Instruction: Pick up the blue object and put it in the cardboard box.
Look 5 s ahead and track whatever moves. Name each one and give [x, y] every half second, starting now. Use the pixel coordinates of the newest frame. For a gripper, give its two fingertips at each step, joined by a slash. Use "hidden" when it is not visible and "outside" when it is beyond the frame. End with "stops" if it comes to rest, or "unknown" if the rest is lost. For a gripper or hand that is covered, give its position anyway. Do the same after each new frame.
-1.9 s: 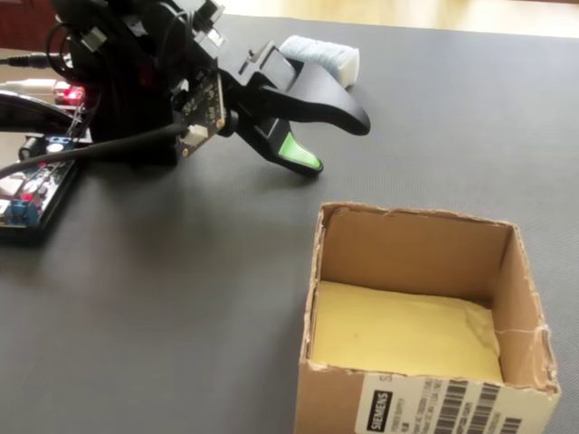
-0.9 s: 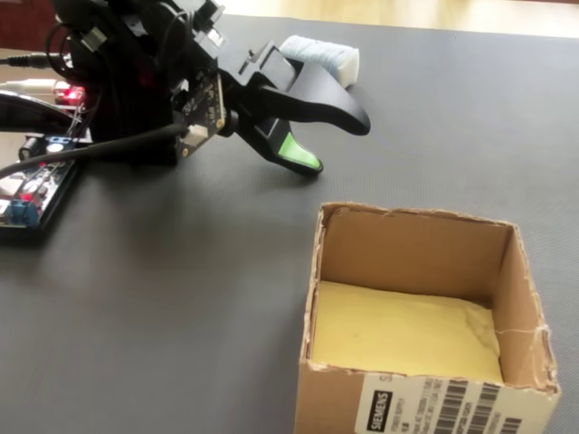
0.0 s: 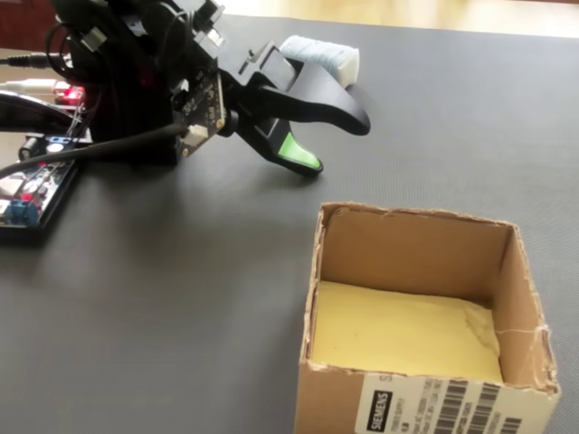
black gripper with green pads: [365, 129]/[318, 169] [365, 129]/[318, 169] [365, 129]/[318, 169] [365, 124]/[319, 165] [366, 96]/[321, 145] [350, 65]/[310, 120] [325, 42]/[294, 102] [332, 42]/[294, 92] [340, 42]/[294, 82] [333, 51]/[289, 87] [328, 56]/[296, 86]

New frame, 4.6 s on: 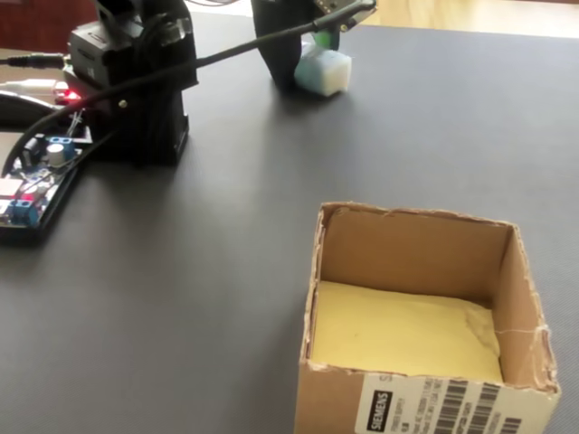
light blue thread spool: [317, 67] [326, 66] [358, 55] [391, 44] [413, 59] [427, 105] [432, 203] [436, 301] [439, 364] [441, 370] [441, 370]
black gripper with green pads: [331, 53]/[288, 89] [327, 56]/[298, 85] [368, 41]/[336, 77] [409, 26]/[375, 69] [441, 38]/[400, 82] [463, 69]/[414, 110] [469, 108]/[421, 152] [476, 146]/[428, 194] [491, 143]/[443, 198] [507, 69]/[458, 136] [478, 11]/[434, 81]

